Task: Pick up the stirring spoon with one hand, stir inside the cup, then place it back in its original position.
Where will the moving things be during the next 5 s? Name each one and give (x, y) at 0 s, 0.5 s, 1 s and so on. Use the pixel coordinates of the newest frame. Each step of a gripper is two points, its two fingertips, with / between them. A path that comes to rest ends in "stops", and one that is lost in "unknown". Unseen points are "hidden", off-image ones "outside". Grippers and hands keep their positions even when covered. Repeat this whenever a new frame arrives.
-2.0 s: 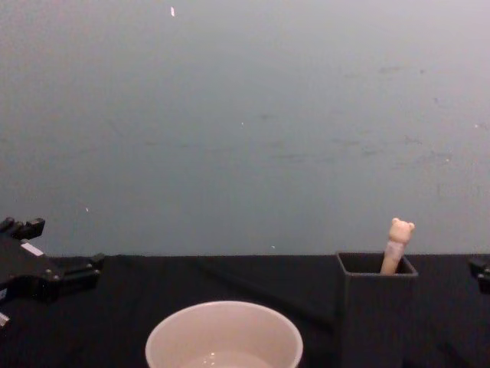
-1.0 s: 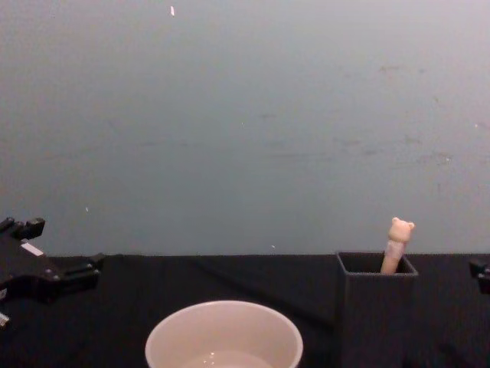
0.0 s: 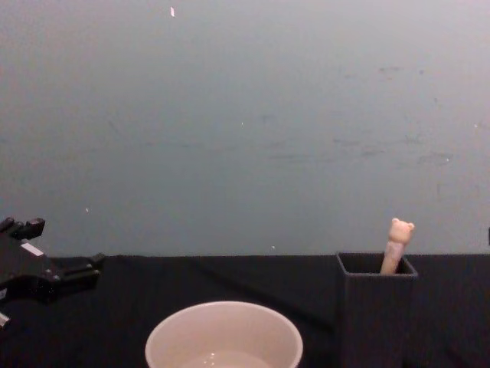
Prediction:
metal spoon with bear-topped beige handle: (380, 297) (380, 297) (380, 297) (380, 297) (380, 297) (380, 297) (380, 297) (380, 297) (382, 297) (386, 293) (387, 286)
robot's right gripper: outside (481, 240)/outside (426, 240)/(476, 214) (391, 236)/(437, 216) (381, 240)/(425, 226) (379, 246)/(422, 234) (380, 245)/(423, 234) (380, 245)/(422, 234) (389, 242)/(412, 236) (398, 241)/(408, 238) (398, 241)/(408, 238)

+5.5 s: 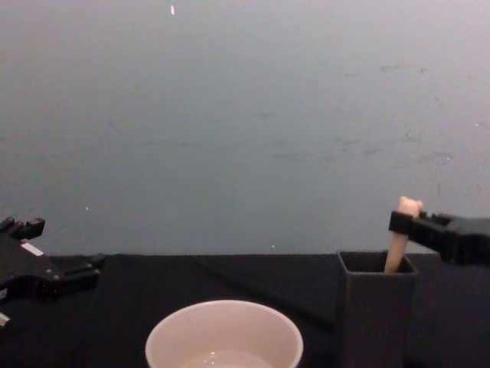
metal spoon with bear-topped beige handle: (388, 279) (400, 223) (403, 174) (364, 169) (317, 208) (287, 261) (255, 303) (224, 316) (215, 313) (223, 321) (232, 328)
robot's right gripper: (398, 221)/(408, 218) (419, 163)/(429, 162) (432, 108)/(441, 109) (391, 97)/(401, 99) (319, 142)/(329, 141) (281, 206)/(291, 200) (255, 240)/(266, 232) (210, 260)/(221, 250) (215, 239)/(226, 232) (249, 239)/(260, 232) (224, 260)/(236, 251)

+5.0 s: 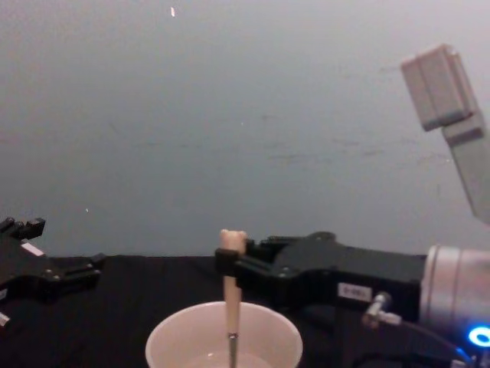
metal spoon with bear-topped beige handle: (232, 328) (196, 322) (236, 291) (228, 299) (221, 307) (216, 315) (221, 320) (222, 319) (215, 296) (251, 281) (269, 254)
robot's right gripper: (224, 260)/(236, 251) (182, 256)/(194, 249) (223, 227)/(235, 221) (243, 246)/(254, 239) (191, 268)/(203, 260) (197, 244)/(209, 237) (235, 231)/(247, 225) (198, 256)/(210, 248) (196, 228)/(209, 222) (243, 214)/(255, 210) (262, 184)/(274, 182)

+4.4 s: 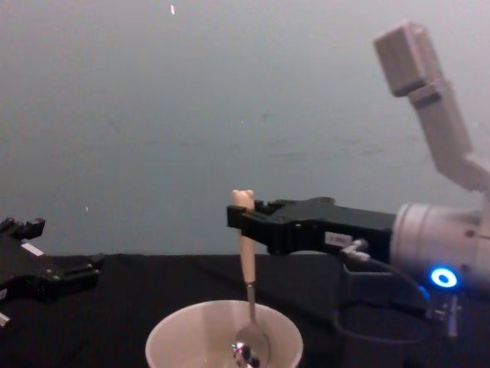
metal spoon with bear-topped beige handle: (249, 284) (261, 268) (302, 196) (361, 158) (385, 177) (383, 222) (382, 260) (380, 283) (380, 289) (380, 292) (381, 295)
robot's right gripper: (236, 216)/(247, 211) (256, 195)/(267, 193) (308, 125)/(320, 126) (380, 81)/(391, 84) (395, 107)/(406, 109) (387, 161)/(399, 161) (384, 203)/(396, 203) (384, 220)/(396, 220) (381, 227)/(393, 227) (382, 226)/(393, 226) (377, 225)/(396, 225)

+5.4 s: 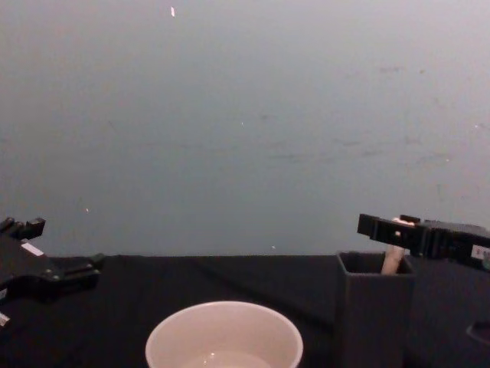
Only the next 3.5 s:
robot's right gripper: (366, 225)/(404, 225) (370, 208)/(422, 207) (454, 166)/outside (475, 253)/outside stops

